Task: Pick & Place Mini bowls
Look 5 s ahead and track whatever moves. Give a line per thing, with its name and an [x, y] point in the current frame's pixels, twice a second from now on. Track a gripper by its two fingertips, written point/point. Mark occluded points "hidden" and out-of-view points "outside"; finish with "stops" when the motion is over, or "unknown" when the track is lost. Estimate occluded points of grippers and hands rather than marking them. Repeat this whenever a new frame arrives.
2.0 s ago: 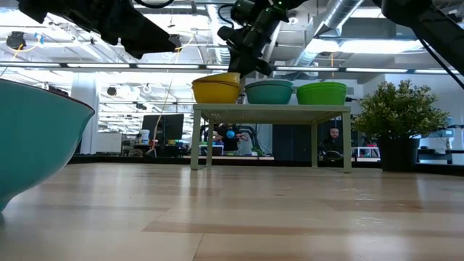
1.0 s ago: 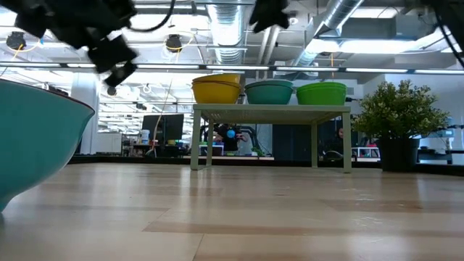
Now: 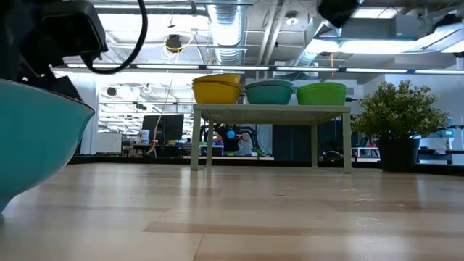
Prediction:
teal bowl with patterned interior: [33, 135] [33, 135] [44, 123] [115, 77] [249, 14] [262, 59] [264, 74] [268, 79] [268, 83] stops
robot's left gripper: [39, 118]/[3, 82] [13, 165]/outside [37, 111]/[33, 107] [169, 42]/[169, 42] [238, 7]/[238, 7] [251, 53]/[251, 53] [253, 66]/[253, 66] [255, 71]/[255, 70] [254, 73]/[255, 72] [255, 65]/[258, 63] outside
robot's right gripper: [332, 6]/[324, 18] [343, 23]/[334, 33] stops

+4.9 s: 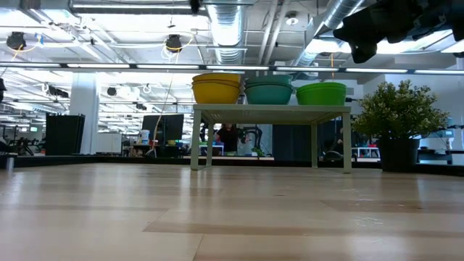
robot's left gripper: outside outside outside outside outside outside [92, 28]/[91, 27] [93, 50]/[93, 50] [94, 62]/[93, 62] stops
robot's right gripper: [342, 25]/[333, 34] [342, 25]/[334, 35] [342, 25]/[334, 35] [342, 25]/[334, 35] [342, 25]/[334, 35] [342, 25]/[334, 35] [342, 25]/[334, 35] [342, 25]/[333, 35] outside [371, 19]/[361, 28] [374, 55]/[365, 62]

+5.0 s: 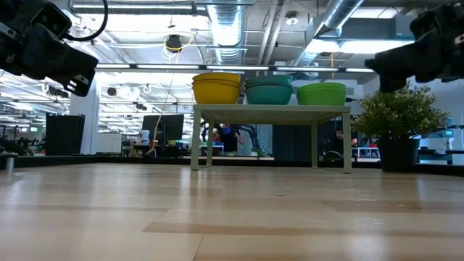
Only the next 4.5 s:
robot's right gripper: [374, 55]/[365, 62] [374, 65]/[364, 72] stops

